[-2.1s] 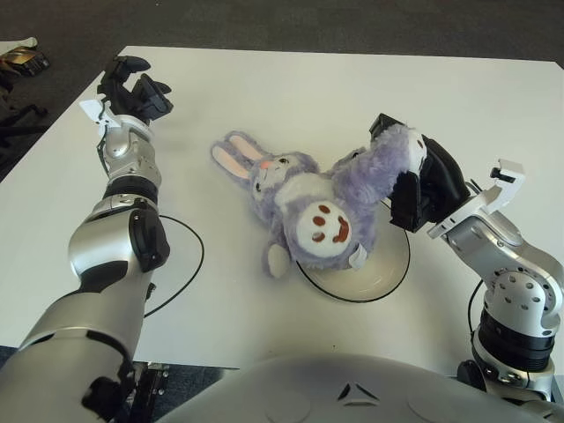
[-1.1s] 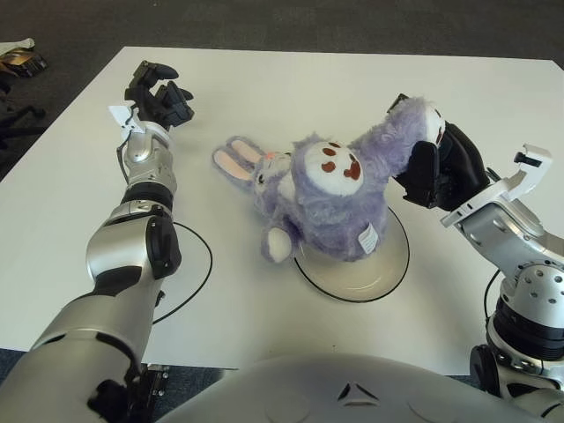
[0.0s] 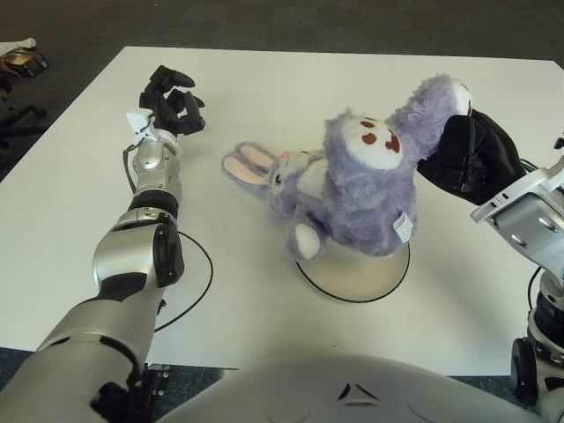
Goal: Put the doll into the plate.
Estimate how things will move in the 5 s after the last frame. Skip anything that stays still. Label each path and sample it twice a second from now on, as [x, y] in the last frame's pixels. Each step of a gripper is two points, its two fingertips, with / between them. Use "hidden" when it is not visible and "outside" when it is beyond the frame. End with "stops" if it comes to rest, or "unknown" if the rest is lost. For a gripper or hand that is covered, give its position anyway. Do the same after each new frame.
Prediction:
purple plush rabbit doll: [352, 178] [356, 188] [360, 198] [362, 204] [366, 210] [369, 214] [373, 217] [376, 218] [377, 217] stops
left gripper: [189, 92]/[195, 85] [200, 95]/[207, 87] [209, 98]/[217, 89] stops
right gripper: [454, 116]/[423, 106] [461, 125]/[422, 110] [467, 135]/[421, 114] [465, 149]/[423, 117] [461, 161]/[420, 120] [467, 170]/[413, 119] [473, 179]/[406, 118] [487, 183]/[415, 114] [503, 177]/[432, 106] [507, 146]/[451, 96] [522, 117]/[481, 71]

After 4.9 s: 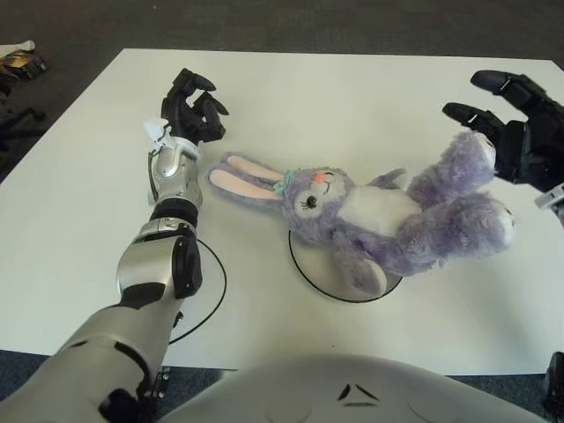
left gripper: [208, 99]/[216, 89] [211, 98]/[219, 88] [215, 100]/[224, 89] [220, 103]/[228, 91] [228, 108]/[237, 96] [237, 113]/[246, 103] [242, 116]/[250, 106] [245, 119]/[253, 109] [249, 122]/[256, 111] [254, 126]/[261, 117] [249, 129]/[255, 119]
right gripper: [512, 123]/[471, 80] [561, 93]/[522, 34] [545, 95]/[515, 55] [529, 97]/[508, 77] [497, 105]/[486, 95] [460, 116]/[461, 112] [444, 125]/[448, 121] [434, 135]/[439, 128] [425, 143]/[430, 134] [420, 147]/[424, 140] [414, 153]/[417, 147]

